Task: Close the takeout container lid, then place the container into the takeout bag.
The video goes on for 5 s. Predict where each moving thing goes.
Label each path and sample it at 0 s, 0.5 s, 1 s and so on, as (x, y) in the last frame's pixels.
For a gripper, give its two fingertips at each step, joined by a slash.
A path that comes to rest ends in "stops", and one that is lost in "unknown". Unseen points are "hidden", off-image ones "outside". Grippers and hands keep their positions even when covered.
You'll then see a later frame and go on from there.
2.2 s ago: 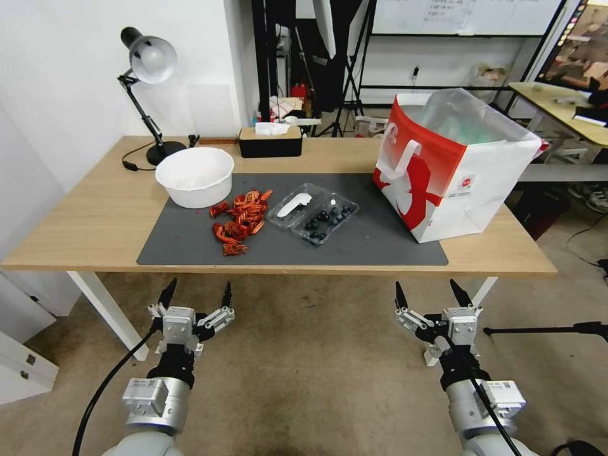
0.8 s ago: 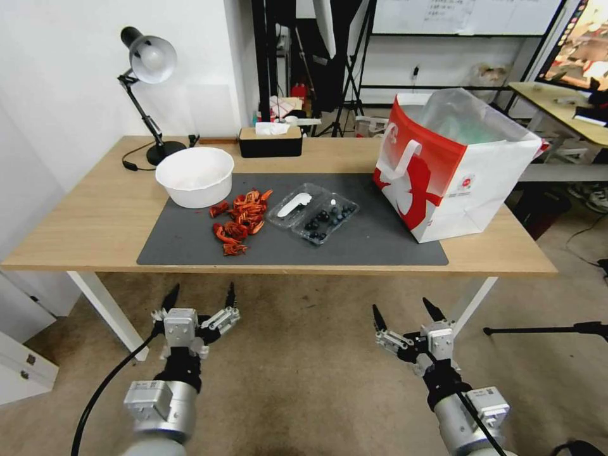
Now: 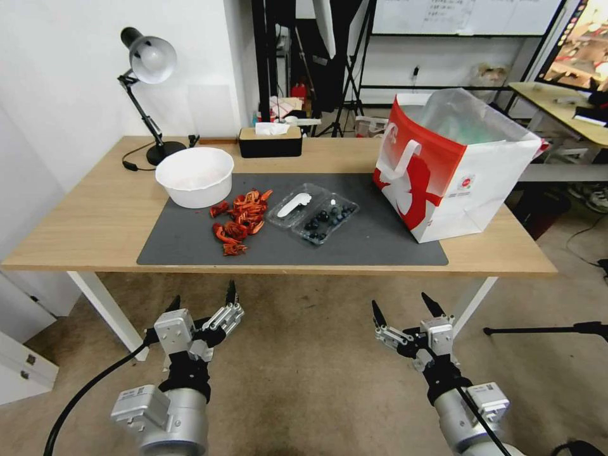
robot's left gripper: (181, 296)/(232, 281) (179, 294)/(230, 281) (184, 293)/(233, 281) (184, 297)/(233, 286) (186, 297)/(234, 287) (182, 298)/(231, 287) (183, 300)/(231, 288) (187, 301)/(234, 290) stops
robot's right gripper: (421, 294)/(374, 302) (420, 265)/(372, 276) (397, 242)/(353, 260) (362, 238)/(324, 255) (353, 239)/(316, 253) (344, 234)/(308, 247) (342, 231)/(308, 244) (352, 230)/(317, 242) (368, 227)/(332, 237) (377, 227)/(341, 236) (382, 230)/(345, 240)

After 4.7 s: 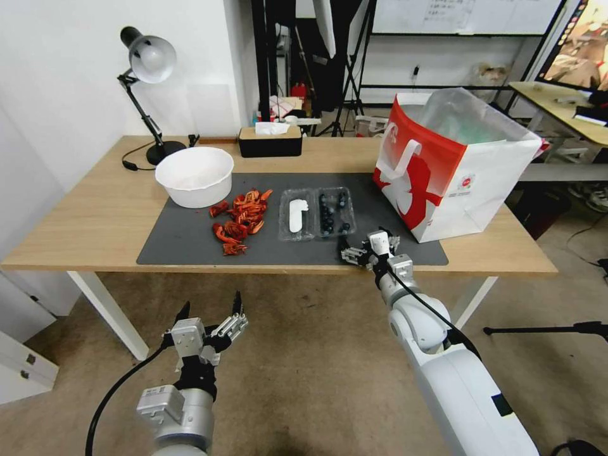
clear plastic blueberry container: (316, 213) (317, 214) (317, 214) (317, 214) (317, 214) (317, 214) (317, 214) (317, 214) (317, 212) (322, 210) (329, 207)
robot's left gripper: (191, 303)/(238, 292) (189, 302)/(237, 292) (196, 301)/(244, 292) (215, 291)/(257, 280) (266, 252)/(291, 237) (306, 239)/(327, 214) (315, 244)/(337, 219) (310, 243)/(331, 219) (306, 240)/(326, 215) (302, 235)/(319, 209) (313, 221)/(334, 201)
robot's right gripper: (378, 228)/(342, 237) (393, 234)/(353, 245) (433, 250)/(382, 260) (427, 280)/(379, 290) (424, 283)/(375, 294) (425, 284)/(376, 294) (426, 284)/(377, 294) (423, 285)/(375, 294) (422, 287)/(374, 296) stops

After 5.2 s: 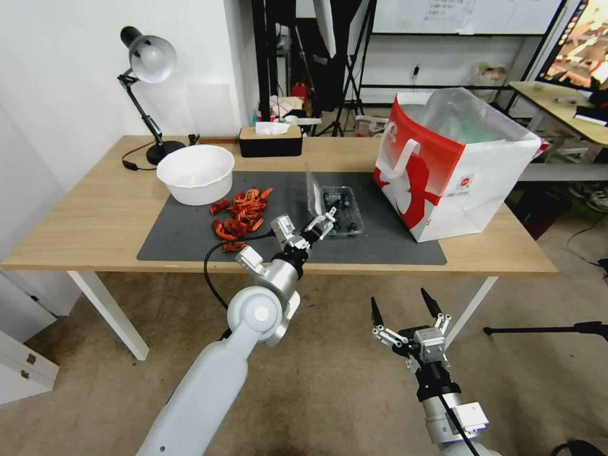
clear plastic blueberry container: (332, 206) (342, 206) (346, 204) stops
robot's left gripper: (318, 218)/(340, 201) (332, 210)/(356, 195) (350, 205)/(378, 192) (358, 208)/(387, 195) (355, 215)/(374, 207) (360, 214)/(361, 213) (358, 212)/(358, 212) (354, 211)/(354, 211) stops
robot's right gripper: (420, 290)/(372, 299) (423, 291)/(375, 300) (424, 290)/(376, 298) (425, 288)/(376, 296) (429, 283)/(379, 292) (435, 248)/(392, 249) (405, 226)/(382, 210) (388, 217)/(365, 200) (393, 212)/(367, 196) (392, 203)/(365, 188) (389, 202)/(362, 189)

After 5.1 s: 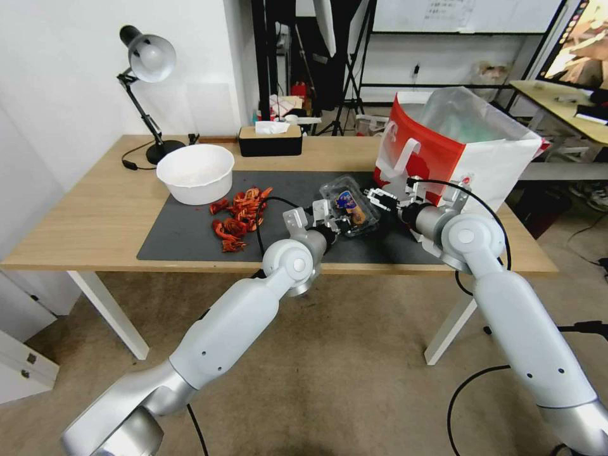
robot's left gripper: (353, 214)/(353, 214) (355, 215)/(355, 215) (356, 215)/(356, 215) (354, 215)/(354, 215) (355, 214)/(355, 214) (357, 213)/(357, 213) (358, 213)/(358, 213) (356, 211)/(356, 211) (349, 212)/(349, 212) (322, 215)/(322, 215) (270, 229)/(285, 230)
robot's right gripper: (388, 202)/(361, 189) (383, 205)/(357, 194) (379, 212)/(353, 202) (374, 213)/(349, 204) (371, 212)/(346, 203) (367, 213)/(345, 203) (360, 212)/(350, 207) (359, 210)/(359, 210) (365, 209)/(364, 208) (364, 207)/(364, 207) (355, 198)/(355, 198)

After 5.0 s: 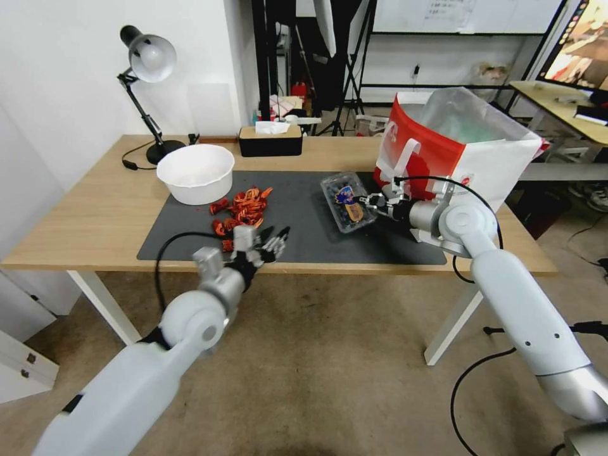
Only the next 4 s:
clear plastic blueberry container: (349, 201) (368, 144) (388, 87) (443, 88) hidden hidden hidden hidden hidden
robot's left gripper: (270, 229)/(285, 230) (220, 259)/(257, 262) (200, 269)/(241, 271) (204, 281)/(245, 282) (206, 284)/(247, 284) (204, 281)/(246, 281) (199, 287)/(241, 286) (196, 291)/(239, 290) (198, 295)/(241, 294)
robot's right gripper: (355, 198)/(355, 198) (345, 175)/(345, 175) (405, 85)/(405, 85) (492, 66)/(491, 66) (477, 109)/(460, 104) (465, 96)/(422, 100) (441, 173)/(394, 189) (456, 264)/(408, 269) (452, 296)/(406, 299)

